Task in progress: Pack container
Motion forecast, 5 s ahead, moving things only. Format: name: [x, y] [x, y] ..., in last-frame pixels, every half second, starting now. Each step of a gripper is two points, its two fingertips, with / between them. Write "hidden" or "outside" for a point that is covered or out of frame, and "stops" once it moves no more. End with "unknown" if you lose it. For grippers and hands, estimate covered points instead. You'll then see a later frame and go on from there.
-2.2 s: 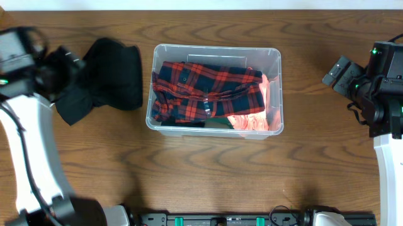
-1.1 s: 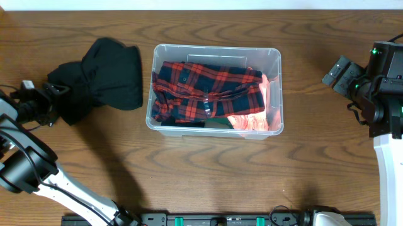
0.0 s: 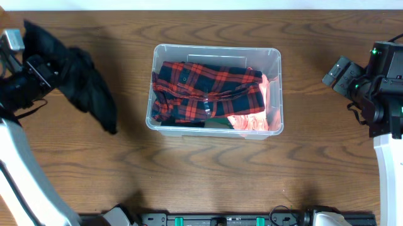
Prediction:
black folded garment: [74, 77] [183, 55] [238, 67] [248, 59] [246, 69] [231, 83] [222, 87] stops
robot's left gripper: [73, 57]/[73, 57] [173, 47]/[174, 47] [239, 45]/[239, 45] [248, 34]/[248, 35] [242, 63]/[242, 63] [200, 87]/[210, 86] [175, 68]/[201, 66] [189, 97]/[196, 98] [192, 88]/[203, 89] [221, 56]/[233, 58] [222, 72]/[233, 75]

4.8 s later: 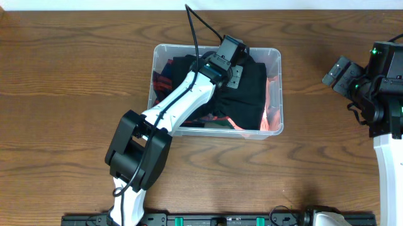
robot's left gripper: [222, 72]/[233, 74] [212, 65]/[232, 69] [103, 100]/[144, 99] [52, 173]/[95, 159] [68, 159]/[108, 148] [85, 139]/[123, 130] [87, 152]/[122, 142] [100, 154]/[132, 146] [105, 155]/[136, 148] stops

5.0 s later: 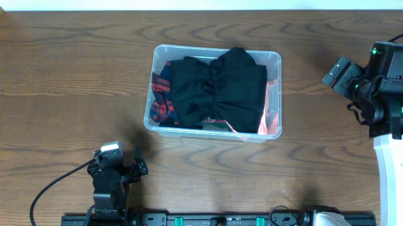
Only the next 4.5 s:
robot's right gripper: [335, 69]/[368, 89] [362, 90]/[402, 110] [321, 132]/[358, 142] [310, 139]/[345, 147] [300, 144]/[332, 151] stops

